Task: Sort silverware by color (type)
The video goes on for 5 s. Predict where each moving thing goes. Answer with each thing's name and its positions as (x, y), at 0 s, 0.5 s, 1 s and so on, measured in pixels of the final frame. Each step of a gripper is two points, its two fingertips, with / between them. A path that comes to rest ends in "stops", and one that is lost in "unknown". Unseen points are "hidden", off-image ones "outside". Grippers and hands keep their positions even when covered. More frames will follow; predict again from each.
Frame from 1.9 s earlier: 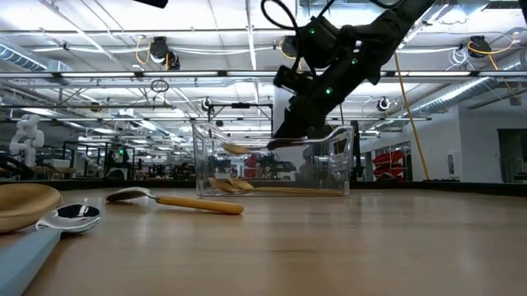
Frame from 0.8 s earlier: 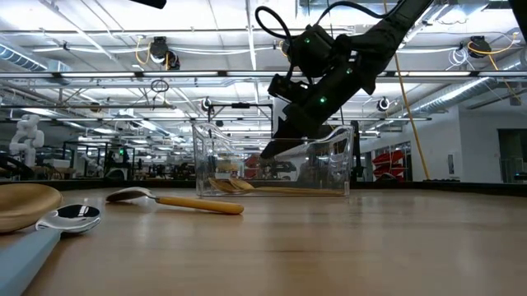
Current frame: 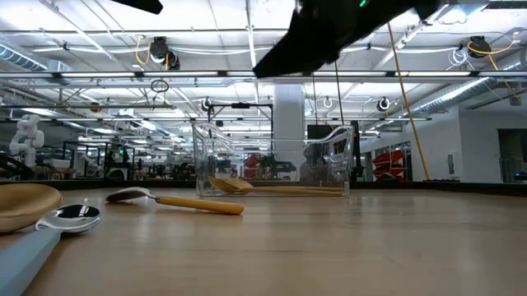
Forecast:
metal spoon with yellow handle: (175, 201) (175, 201) (175, 201) (175, 201) (183, 201) (179, 200) hidden hidden hidden hidden (424, 160)
robot's left gripper: outside/(159, 11) (156, 8)/(162, 17) outside outside outside outside outside outside outside outside outside
robot's right gripper: (250, 76)/(252, 78) (249, 101)/(254, 104) (180, 144)/(191, 142) (165, 171)/(183, 167) (160, 209)/(180, 204) (173, 212)/(177, 210) (222, 112)/(225, 112) (337, 5)/(338, 9) outside outside outside

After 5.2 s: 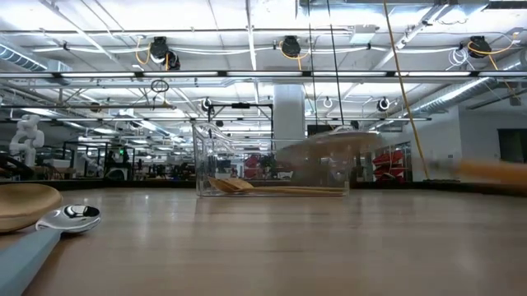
metal spoon with yellow handle: (424, 160) (410, 218) (395, 275) (395, 278) (402, 236) (414, 90) (490, 8) hidden (506, 6) hidden hidden
robot's right gripper: outside (446, 35)/(438, 40) outside/(487, 142) outside outside (455, 118)/(442, 121) outside outside outside outside outside

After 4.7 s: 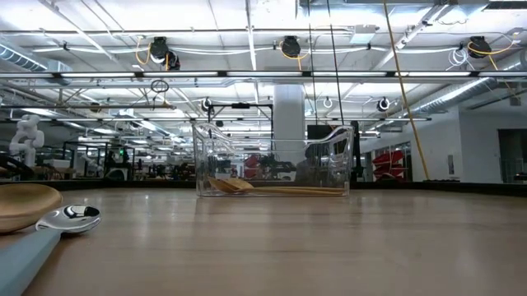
robot's left gripper: outside outside outside outside outside (158, 33)/(103, 22) (134, 95)/(18, 100) (173, 153)/(66, 183) (158, 173)/(37, 212) (160, 189)/(55, 224) (160, 166)/(58, 194)

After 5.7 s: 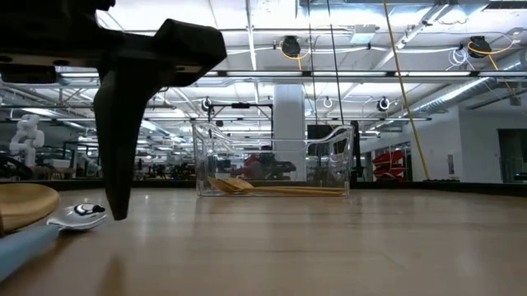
metal spoon with light blue handle: (40, 237) (115, 243) (148, 138) (40, 43) hidden hidden hidden hidden hidden hidden hidden
robot's left gripper: (132, 216)/(19, 253) (118, 231)/(111, 233) (138, 140)/(135, 141) (10, 20)/(6, 19) outside outside outside outside outside outside outside

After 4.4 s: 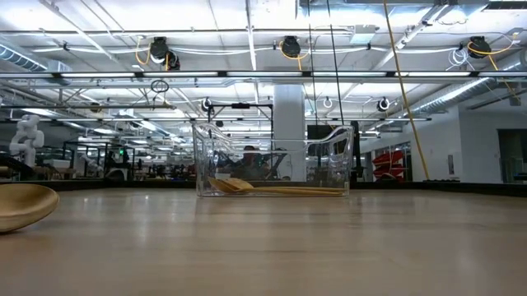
wooden spoon: (21, 207) (21, 207) (21, 207) (21, 207) (21, 207) (21, 207) (40, 224) (136, 224) (172, 221) (202, 220) (202, 220)
robot's right gripper: outside outside outside outside/(75, 59) outside/(62, 208) outside/(29, 198) (43, 234)/(105, 218) (134, 247)/(163, 219) (208, 244)/(221, 213) (105, 205)/(149, 183) (114, 222)/(153, 204)

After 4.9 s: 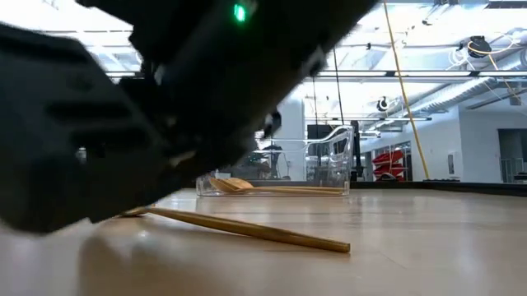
wooden spoon: (202, 220) (202, 220) (191, 222) (193, 220) (194, 206) (241, 120) (275, 59) (274, 64) (273, 69) (270, 100) (272, 140)
robot's left gripper: outside outside outside outside outside outside outside outside (137, 34)/(137, 34) (200, 29)/(200, 29) (197, 35)/(197, 35)
robot's right gripper: (107, 217)/(147, 198) (133, 213)/(171, 196) (161, 273)/(181, 262) (198, 284)/(201, 282) (177, 229)/(179, 228) (224, 117)/(225, 116) (260, 68)/(260, 68) (274, 55)/(274, 55) (256, 65)/(256, 65) (252, 94)/(252, 94) (255, 138)/(255, 138)

